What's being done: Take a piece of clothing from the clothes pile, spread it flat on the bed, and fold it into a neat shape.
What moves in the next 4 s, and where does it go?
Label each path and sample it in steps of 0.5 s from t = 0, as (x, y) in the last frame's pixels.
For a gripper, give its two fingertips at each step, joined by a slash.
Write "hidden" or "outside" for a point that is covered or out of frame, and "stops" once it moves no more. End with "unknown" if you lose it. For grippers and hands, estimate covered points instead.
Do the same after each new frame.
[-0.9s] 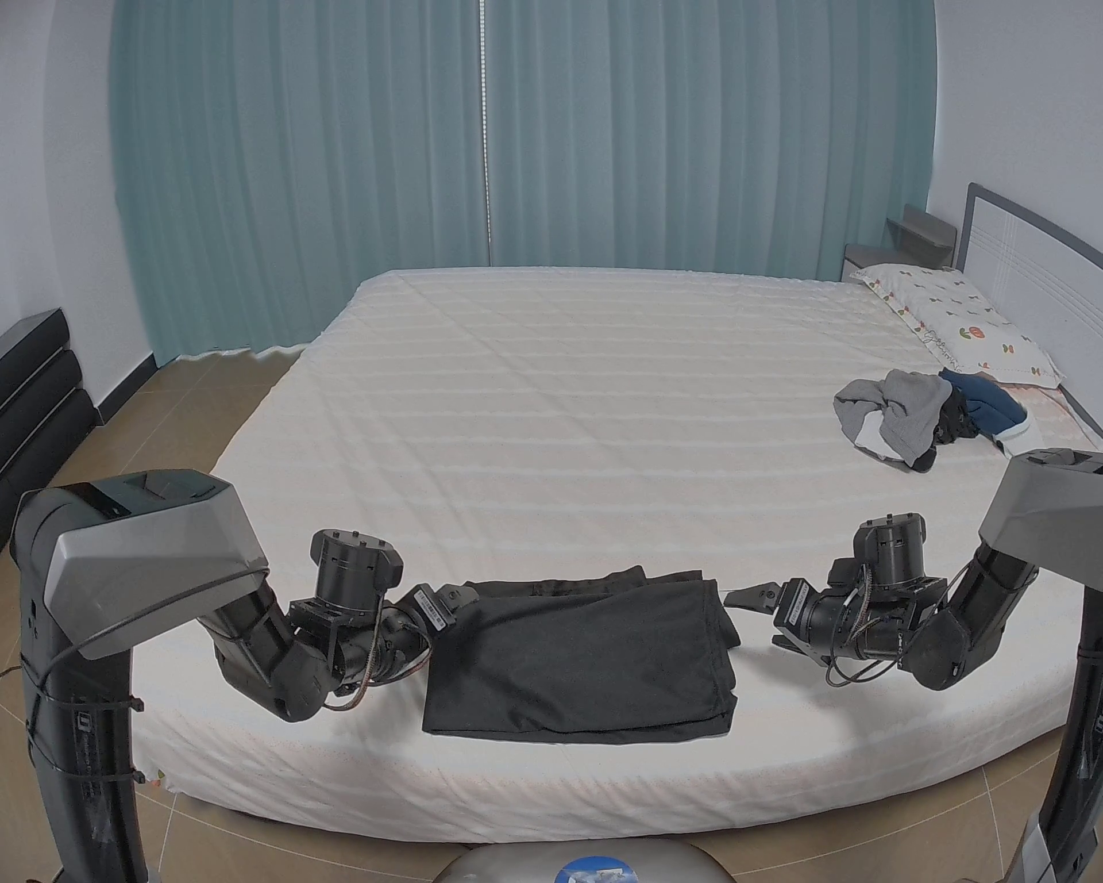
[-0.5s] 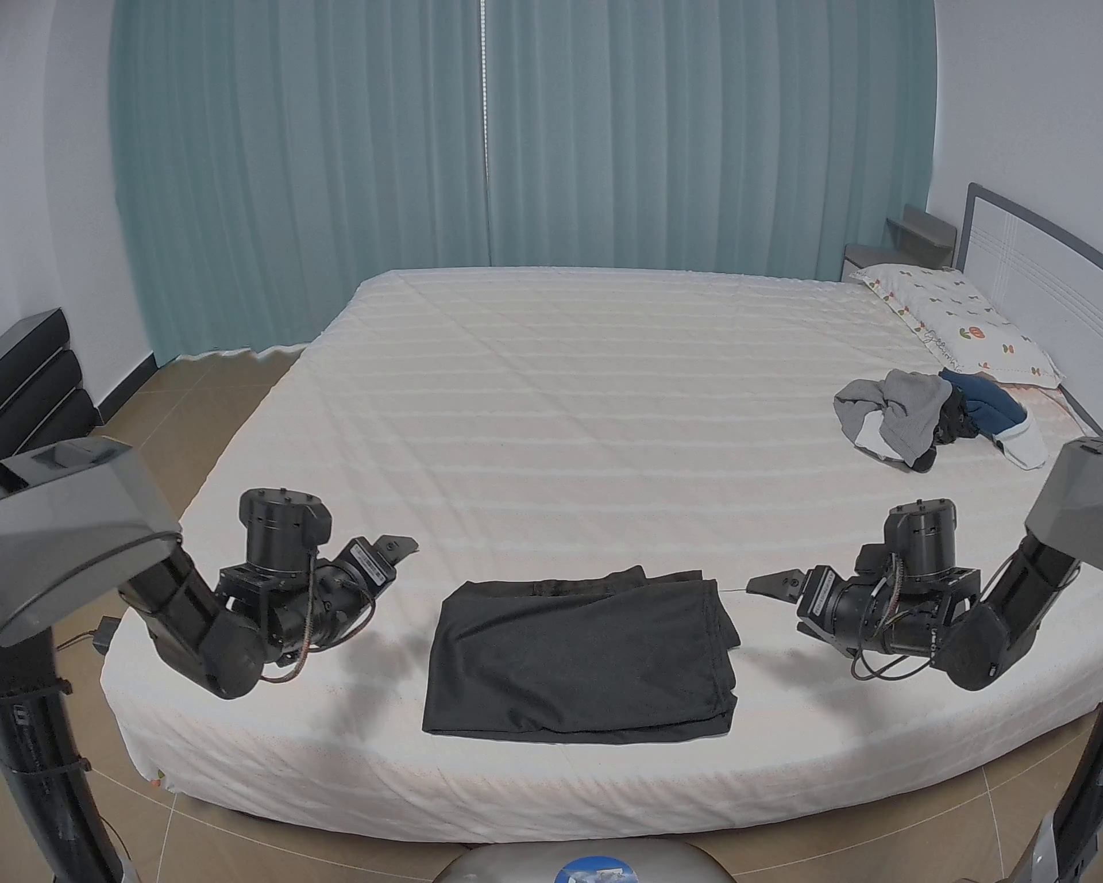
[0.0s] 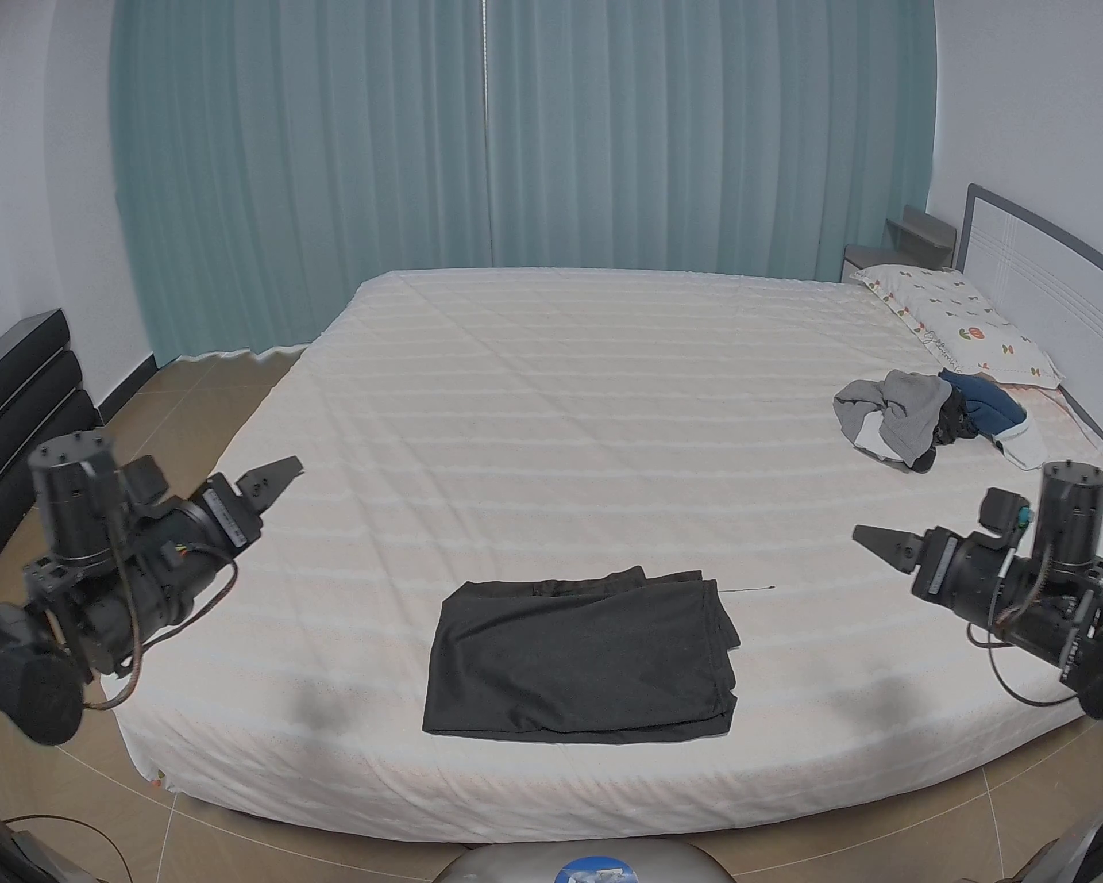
robot's left gripper: (222, 519)/(285, 466) (47, 548)/(105, 524) outside outside outside/(29, 699) (34, 726)/(103, 754) (55, 736)/(132, 779) (54, 735)/(132, 779) unknown
robot's right gripper: (870, 521)/(926, 544) (1017, 605)/(1062, 601) (1076, 713)/outside (1074, 740)/outside (1041, 745)/outside (1038, 742)/outside (1031, 747)/(1091, 706) (1032, 746)/(1091, 704) unknown

